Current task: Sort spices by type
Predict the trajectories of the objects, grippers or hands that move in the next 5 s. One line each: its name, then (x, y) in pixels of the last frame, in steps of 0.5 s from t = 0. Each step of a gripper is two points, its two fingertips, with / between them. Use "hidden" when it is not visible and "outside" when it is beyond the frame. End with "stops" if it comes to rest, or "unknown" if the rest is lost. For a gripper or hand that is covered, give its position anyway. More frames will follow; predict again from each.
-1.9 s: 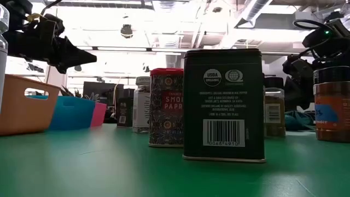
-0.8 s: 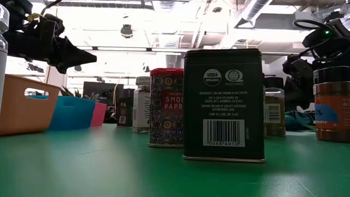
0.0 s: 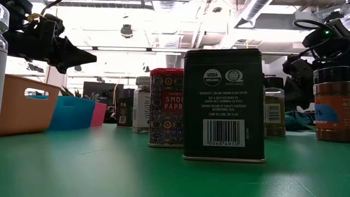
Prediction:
robot's left gripper: (95, 65)/(95, 64) (95, 65)/(95, 64) (95, 65)/(95, 64) (95, 65)/(95, 64) (95, 65)/(95, 64) (95, 65)/(95, 64) (95, 65)/(95, 64) (95, 63)/(96, 62) (95, 56)/(95, 55) (100, 51)/(102, 42) (106, 45)/(109, 36)
robot's right gripper: (267, 104)/(268, 106) (267, 104)/(268, 106) (267, 104)/(268, 106) (267, 104)/(268, 106) (267, 104)/(268, 106) (266, 103)/(268, 107) (263, 97)/(265, 102) (254, 77)/(255, 81) (240, 69)/(241, 73) (222, 58)/(223, 61) (200, 47)/(201, 51)

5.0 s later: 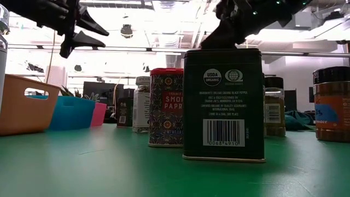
white-lidded spice jar with white label: (143, 105) (143, 105) (143, 105) (143, 105) (143, 105) (143, 105) (143, 105) (143, 105) (143, 105) (143, 105) (139, 96)
robot's left gripper: (106, 45)/(109, 36) (113, 44)/(117, 34) (112, 49)/(116, 40) (112, 55)/(118, 45) (110, 57)/(117, 46) (110, 57)/(117, 46) (110, 57)/(117, 46) (110, 57)/(117, 46) stops
robot's right gripper: (199, 47)/(199, 52) (176, 44)/(176, 55) (165, 51)/(163, 62) (164, 65)/(161, 74) (155, 56)/(153, 64) (148, 54)/(148, 62) (144, 58)/(145, 66) (148, 64)/(149, 74) (140, 78)/(141, 83) (139, 88)/(141, 92) (139, 88)/(140, 91)

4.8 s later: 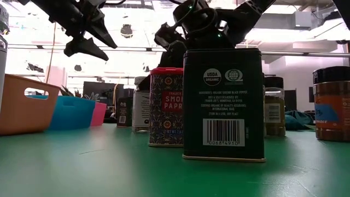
white-lidded spice jar with white label: (143, 105) (133, 83) (121, 63) (99, 52) (77, 45) (75, 52) (77, 76) (74, 85) (72, 98) (72, 103) (72, 103)
robot's left gripper: (108, 58)/(116, 48) (108, 56)/(115, 46) (103, 42)/(109, 31) (99, 32)/(104, 21) (97, 30)/(102, 18) (93, 15)/(98, 2) (94, 15)/(98, 3) (93, 17)/(98, 5) stops
robot's right gripper: (139, 87)/(140, 91) (139, 85)/(140, 88) (119, 39)/(123, 46) (105, 36)/(110, 42) (69, 18)/(78, 27) (70, 33)/(79, 40) (72, 47)/(80, 52) (67, 59)/(75, 63) (65, 77)/(74, 80) (67, 86)/(75, 87) (69, 87)/(78, 90)

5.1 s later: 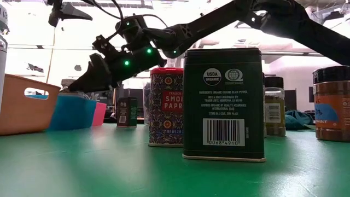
dark green spice tin: (127, 112) (127, 112) (127, 112) (127, 112) (127, 112) (127, 112) (127, 112) (125, 112) (122, 112) (120, 112) (119, 112)
robot's left gripper: (94, 18)/(99, 6) (94, 18)/(99, 6) (93, 21)/(98, 10) (91, 24)/(97, 13) (90, 27)/(96, 16) (90, 27)/(96, 16) (90, 27)/(96, 16) (90, 27)/(96, 16) (90, 26)/(96, 16) (87, 31)/(93, 21) (90, 34)/(94, 23)
robot's right gripper: (69, 85)/(79, 88) (72, 79)/(82, 84) (82, 76)/(94, 83) (101, 77)/(109, 84) (118, 85)/(127, 89) (117, 90)/(130, 94) (119, 101)/(132, 101) (117, 101)/(129, 100) (113, 99)/(124, 100) (112, 104)/(123, 105) (110, 101)/(118, 101)

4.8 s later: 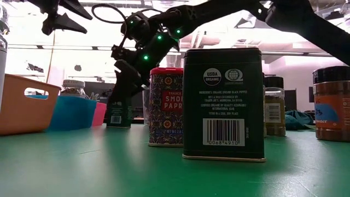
dark green spice tin: (119, 112) (118, 112) (120, 105) (121, 99) (124, 90) (128, 76) (127, 63) (123, 59) (118, 56) (116, 55) (116, 54)
robot's left gripper: (88, 32)/(93, 21) (92, 39)/(96, 28) (86, 44)/(90, 32) (83, 47)/(86, 36) (77, 52)/(78, 45) (86, 60)/(87, 52) (99, 68)/(102, 59) (107, 64)/(111, 51) (112, 55)/(115, 43) (116, 49)/(118, 41) (117, 48)/(117, 43)
robot's right gripper: (109, 101)/(119, 102) (112, 102)/(119, 102) (117, 106)/(121, 106) (122, 102)/(125, 103) (127, 80)/(129, 81) (127, 75)/(130, 78) (125, 50)/(127, 55) (123, 49)/(124, 54) (120, 48)/(120, 53) (117, 45)/(118, 50) (117, 46)/(118, 51)

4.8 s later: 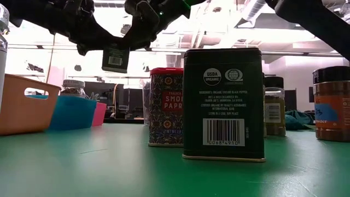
dark green spice tin: (116, 55) (116, 54) (113, 54) (106, 53) (94, 63) (77, 77) (63, 88) hidden hidden hidden hidden
robot's left gripper: (117, 48)/(117, 43) (117, 48)/(117, 43) (114, 45)/(115, 40) (106, 46)/(107, 40) (94, 58)/(97, 54) (74, 69)/(80, 68) (58, 78)/(65, 78) (58, 82)/(66, 83) (58, 85)/(66, 86) (57, 89)/(66, 91) (53, 96)/(63, 98)
robot's right gripper: (117, 46)/(118, 50) (118, 45)/(119, 52) (121, 48)/(123, 56) (128, 54)/(130, 61) (142, 64)/(144, 72) (137, 60)/(139, 69) (132, 57)/(135, 66) (132, 56)/(134, 65) stops

